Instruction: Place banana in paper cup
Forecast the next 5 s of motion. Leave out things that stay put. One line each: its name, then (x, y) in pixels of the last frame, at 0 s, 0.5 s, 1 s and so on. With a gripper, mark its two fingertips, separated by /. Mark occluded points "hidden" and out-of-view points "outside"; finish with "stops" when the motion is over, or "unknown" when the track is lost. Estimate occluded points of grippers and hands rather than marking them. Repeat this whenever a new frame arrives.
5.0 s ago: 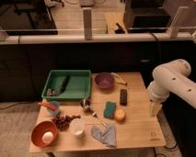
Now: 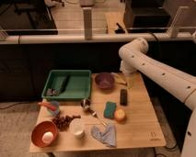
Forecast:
robot's right gripper: (129, 85)/(120, 68) (127, 85)/(118, 68) (125, 85)/(115, 69) (122, 85)/(113, 70) (120, 85)/(110, 69) (117, 85)/(107, 70) (115, 86)/(105, 71) (113, 88)/(102, 74) (111, 88)/(100, 74) (121, 82)/(112, 68) (124, 79)/(117, 65)

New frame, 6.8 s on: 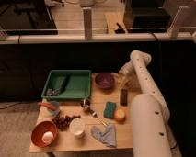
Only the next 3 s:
yellow banana: (120, 79) (120, 78) (121, 77) (121, 77) (122, 76) (122, 75) (123, 74)
robot's right gripper: (120, 85)/(119, 70) (120, 85)/(120, 72) (118, 83)/(118, 77) (118, 79)/(118, 78) (123, 73)/(122, 71) (122, 73)/(122, 71) (122, 75)/(121, 71)

